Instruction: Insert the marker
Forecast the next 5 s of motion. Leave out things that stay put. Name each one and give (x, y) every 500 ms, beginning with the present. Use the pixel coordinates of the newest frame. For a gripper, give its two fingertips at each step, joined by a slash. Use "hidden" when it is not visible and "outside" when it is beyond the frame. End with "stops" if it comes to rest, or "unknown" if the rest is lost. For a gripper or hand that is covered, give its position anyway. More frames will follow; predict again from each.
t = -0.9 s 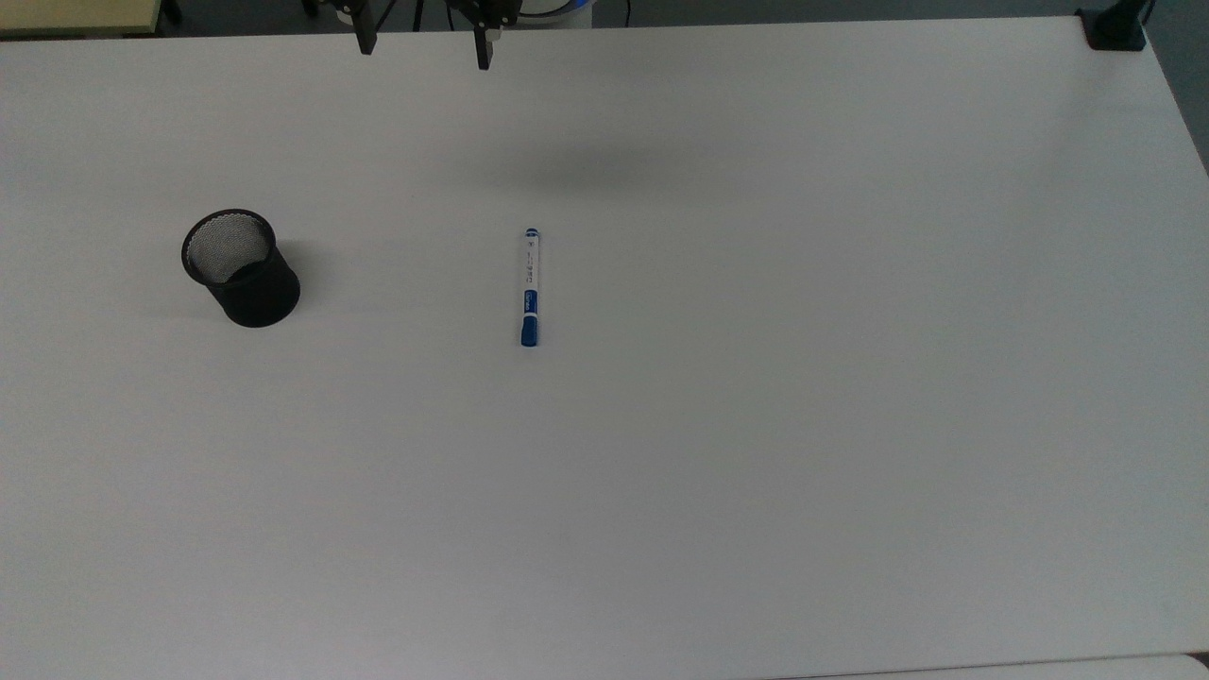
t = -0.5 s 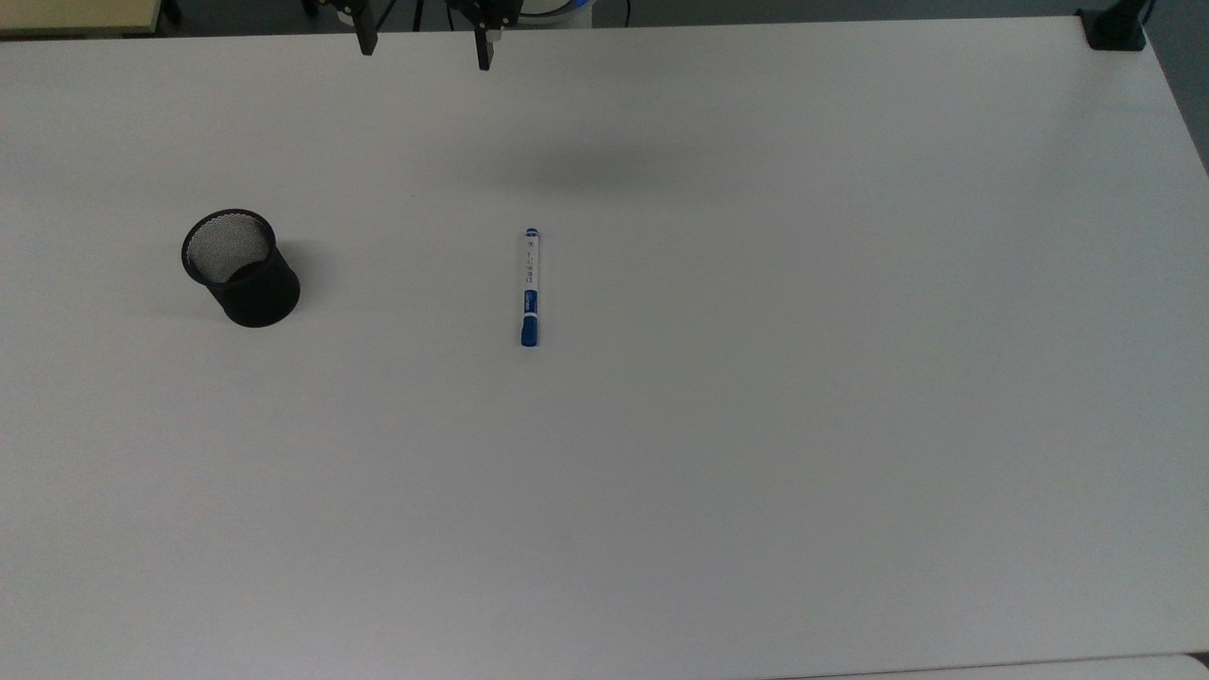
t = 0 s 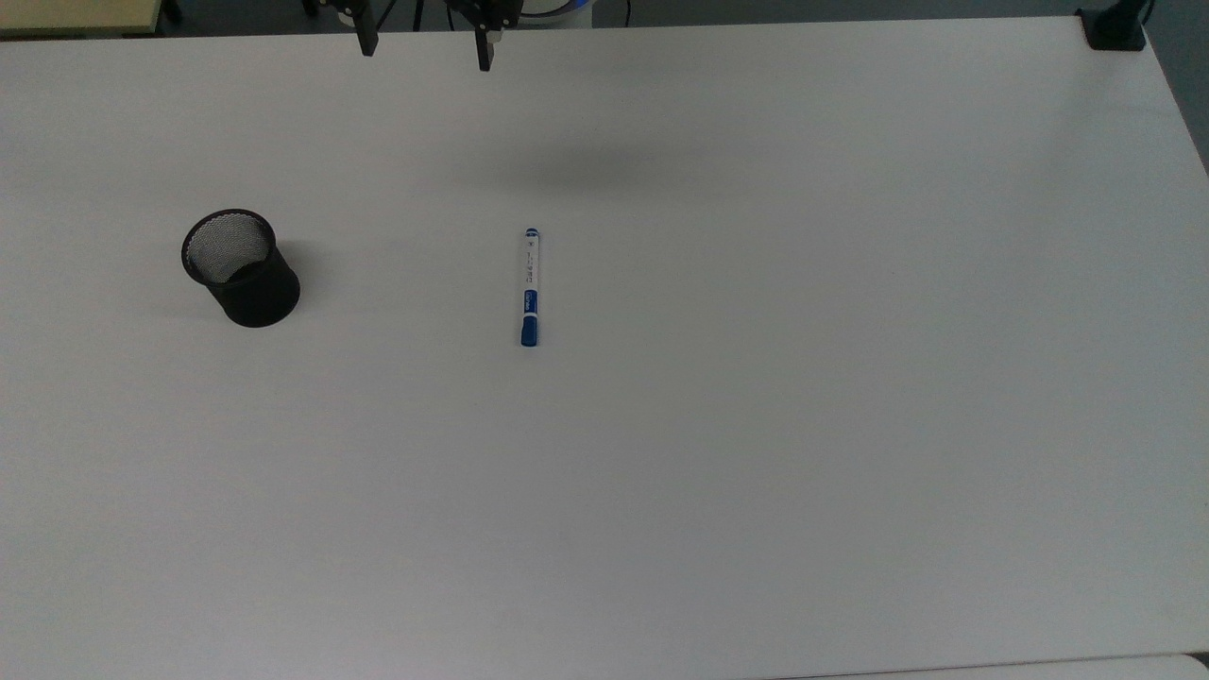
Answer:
blue and white marker: (531, 287) (531, 287) (531, 287) (531, 287) (531, 287) (531, 287) (529, 287) (521, 285) (418, 244) (259, 185) (202, 224)
gripper: (374, 49)/(480, 61) (371, 70)/(476, 66) (391, 147)/(487, 140) (449, 253)/(538, 254) (482, 312)/(562, 318) (500, 332)/(555, 338) (522, 338)/(536, 340) (518, 339)/(532, 341) (411, 284)/(427, 288) (213, 206)/(231, 209) (155, 250)/(174, 253)

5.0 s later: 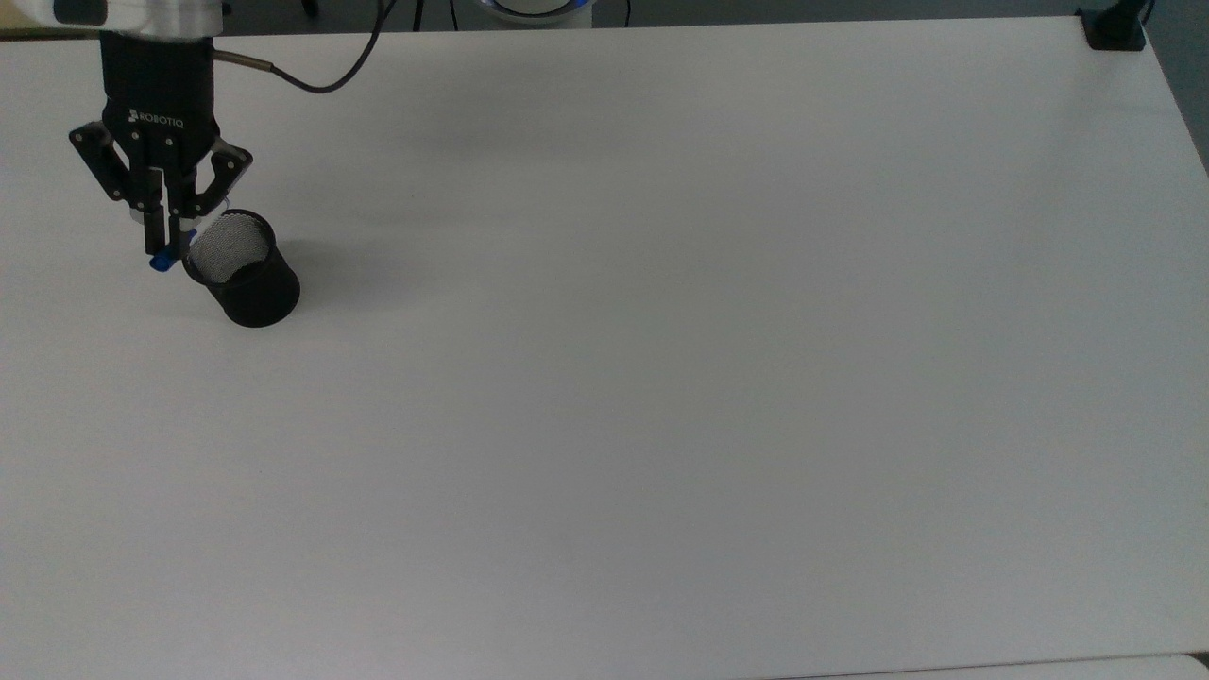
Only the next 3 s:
blue and white marker: (198, 229) (200, 248) (216, 261) (232, 268) (240, 267) stops
gripper: (157, 253)/(175, 257) (158, 271)/(176, 274) (181, 285)/(199, 288) (183, 283)/(219, 289) (138, 247)/(228, 266) (129, 124)/(236, 140) (207, 19)/(314, 30)

